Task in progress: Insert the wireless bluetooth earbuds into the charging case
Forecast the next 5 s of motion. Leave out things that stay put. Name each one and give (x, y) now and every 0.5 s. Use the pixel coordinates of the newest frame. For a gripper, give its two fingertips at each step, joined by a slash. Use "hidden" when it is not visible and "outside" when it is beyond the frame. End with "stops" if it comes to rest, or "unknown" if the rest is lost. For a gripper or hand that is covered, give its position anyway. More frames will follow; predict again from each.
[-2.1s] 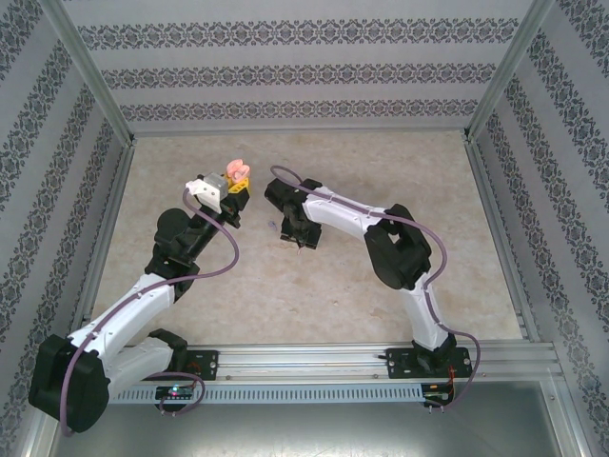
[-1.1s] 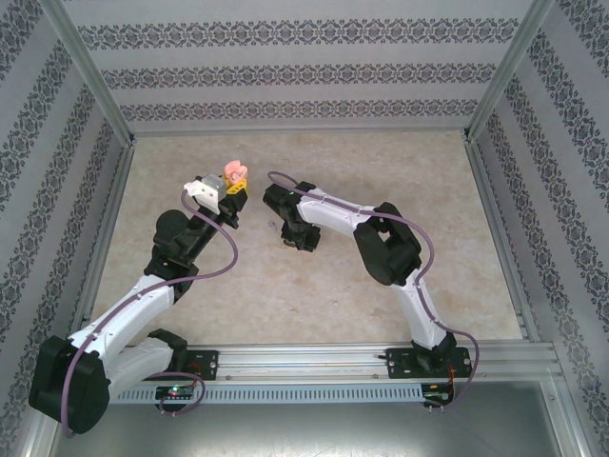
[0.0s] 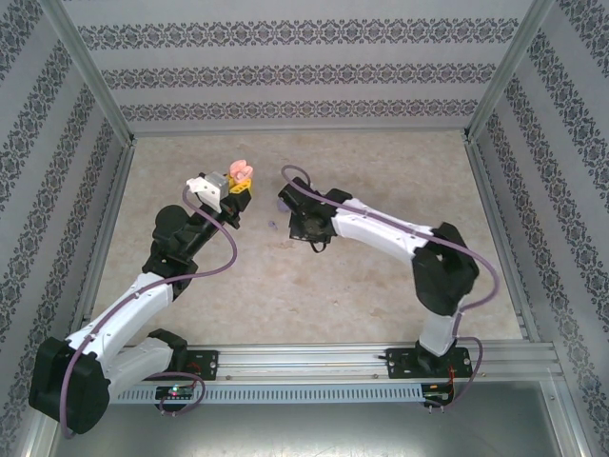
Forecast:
pink charging case: (241, 171) (256, 181) (275, 184) (281, 184) (282, 183) (282, 184) (283, 185) (286, 186) (288, 187) (305, 191) (320, 200)
pink earbud: hidden hidden hidden hidden hidden hidden hidden hidden (294, 189) (308, 192) hidden
robot's left gripper: (244, 176)/(249, 179) (258, 185)/(263, 190) (280, 189)/(284, 195) (284, 188)/(287, 194) (285, 187)/(288, 193) (286, 189)/(289, 195) (285, 190)/(288, 196) (285, 190)/(288, 196) (290, 192)/(293, 198) (306, 197)/(308, 203) (320, 198)/(323, 202)
robot's right gripper: (303, 232)/(307, 233) (306, 182)/(311, 182) (299, 160)/(304, 160) (289, 169)/(294, 168) (286, 176)/(290, 175) (287, 177)/(291, 176) (287, 180)/(291, 179) (283, 183)/(302, 179) (307, 143)/(313, 143) (295, 171)/(296, 172) (367, 179)/(379, 185)

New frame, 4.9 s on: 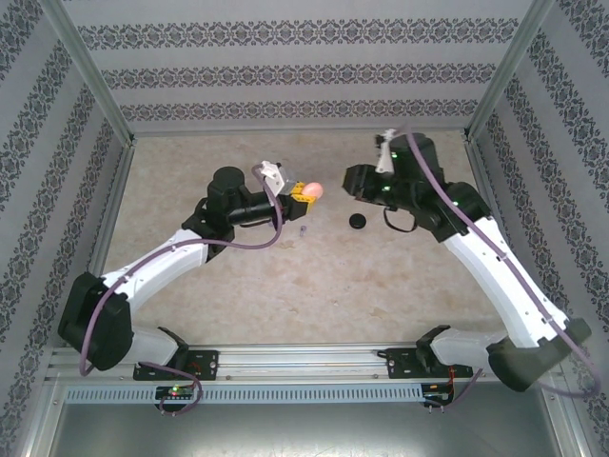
pink charging case: (312, 191) (353, 233) (362, 235) hidden (361, 243) (361, 243) (361, 243) hidden hidden hidden hidden
robot's left gripper: (313, 194)/(315, 199) (351, 237)/(354, 239) (364, 238)/(367, 238) (354, 246)/(364, 245) (339, 234)/(355, 236) (274, 186)/(293, 187) (212, 175)/(243, 168) (197, 175)/(227, 164) (192, 182)/(221, 168) (190, 187)/(219, 171) (218, 204)/(242, 195)
robot's right gripper: (345, 179)/(353, 181) (392, 199)/(411, 213) (400, 197)/(419, 213) (398, 197)/(419, 213) (395, 193)/(417, 210) (331, 192)/(357, 200) (280, 196)/(305, 194) (274, 202)/(298, 198) (276, 205)/(297, 203) (281, 205)/(295, 203) (286, 197)/(300, 198)

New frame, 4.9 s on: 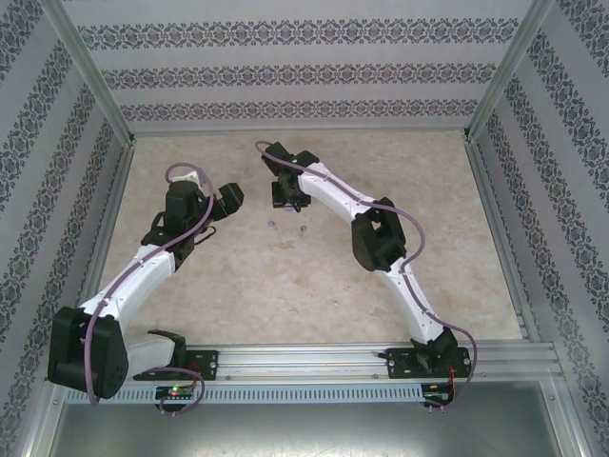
purple charging case: (290, 204) (319, 202) (323, 210) hidden hidden hidden (318, 206) (319, 199) stops
robot's left gripper: (211, 201)/(237, 190) (252, 209)/(272, 205) (290, 221)/(303, 221) (306, 215)/(317, 216) (312, 211)/(320, 211) (316, 207)/(321, 207) (318, 206)/(320, 206) (315, 200)/(316, 200) stops
robot's right gripper: (284, 203)/(298, 203) (315, 198)/(328, 206) (321, 203)/(330, 216) (318, 202)/(326, 215) (315, 203)/(324, 215) (313, 201)/(321, 214) (316, 186)/(330, 207) (349, 178)/(366, 192) (330, 193)/(345, 193) (325, 201)/(335, 201) (335, 201)/(344, 202)

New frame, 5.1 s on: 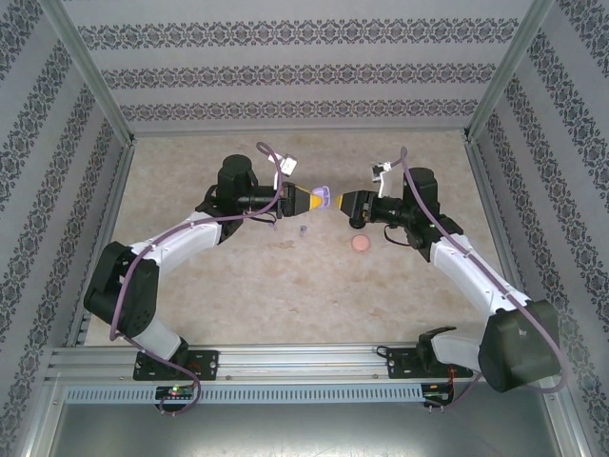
purple charging case: (321, 197) (321, 196) (320, 195) (319, 194) (319, 188) (319, 183) (315, 186) (304, 198) (301, 203) stops
robot's left gripper: (319, 199)/(320, 200) (320, 198)/(321, 200) (320, 199)/(321, 200) (320, 197)/(321, 198) (315, 190)/(322, 197) (294, 184)/(306, 196) (289, 177)/(300, 192) (293, 196)/(298, 207) (296, 204)/(300, 212) (298, 208)/(300, 213) (299, 209)/(300, 211)
robot's right gripper: (336, 201)/(345, 201) (327, 208)/(334, 207) (326, 201)/(332, 201) (325, 199)/(326, 199) (323, 194)/(324, 194) (327, 185)/(328, 185) (324, 187)/(325, 187) (313, 198)/(313, 198) (308, 201)/(309, 201) stops

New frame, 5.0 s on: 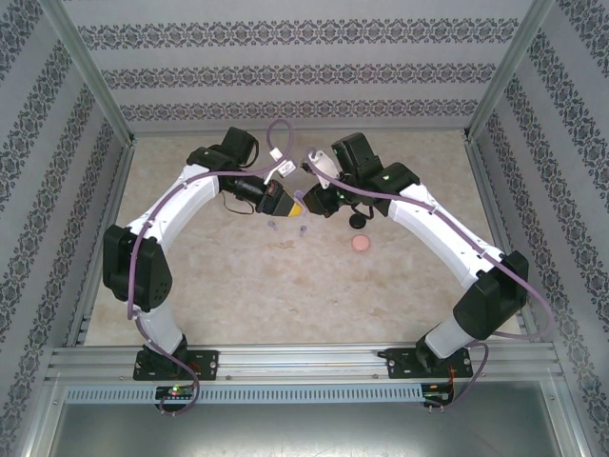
purple charging case: (299, 202) (257, 179) (229, 159) (220, 151) (219, 151) (218, 151) (218, 152) (217, 152) (218, 154) (235, 171) (267, 190)
robot's left gripper: (299, 209)/(300, 211) (260, 186)/(263, 188) (234, 165)/(238, 166) (225, 156)/(229, 158) (224, 156)/(228, 157) (223, 156)/(227, 157) (223, 158)/(228, 159) (222, 157)/(227, 158) (223, 159)/(227, 160) (230, 177)/(234, 179) (270, 194)/(274, 198)
robot's right gripper: (306, 202)/(310, 199) (305, 199)/(324, 193) (278, 220)/(297, 215) (264, 219)/(281, 214) (267, 224)/(280, 219) (267, 226)/(278, 221) (268, 225)/(277, 222) (269, 225)/(274, 223) (275, 222)/(279, 220) (294, 174)/(298, 173) (312, 154)/(317, 154)

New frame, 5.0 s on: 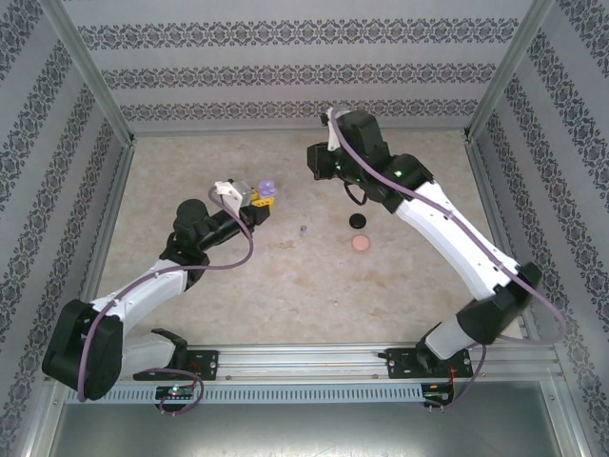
purple charging case: (267, 190) (299, 177) (299, 172) (299, 172) (299, 172) (299, 173) (299, 173) (295, 169) (277, 163) (252, 163) (238, 168)
purple earbud: hidden hidden hidden hidden hidden hidden hidden (290, 170) (275, 167) (250, 168) (237, 172)
robot's left gripper: (269, 194)/(273, 198) (301, 180)/(305, 186) (303, 174)/(306, 179) (303, 174)/(306, 180) (303, 174)/(306, 180) (303, 176)/(307, 182) (303, 176)/(306, 181) (301, 174)/(304, 180) (282, 167)/(287, 171) (252, 166)/(257, 170) (242, 170)/(247, 173)
robot's right gripper: (311, 154)/(317, 154) (313, 160)/(318, 159) (302, 162)/(307, 161) (297, 165)/(302, 164) (297, 166)/(301, 165) (297, 168)/(300, 167) (297, 170)/(300, 169) (286, 175)/(305, 168) (323, 158)/(345, 160) (307, 214)/(327, 219) (299, 222)/(315, 227)

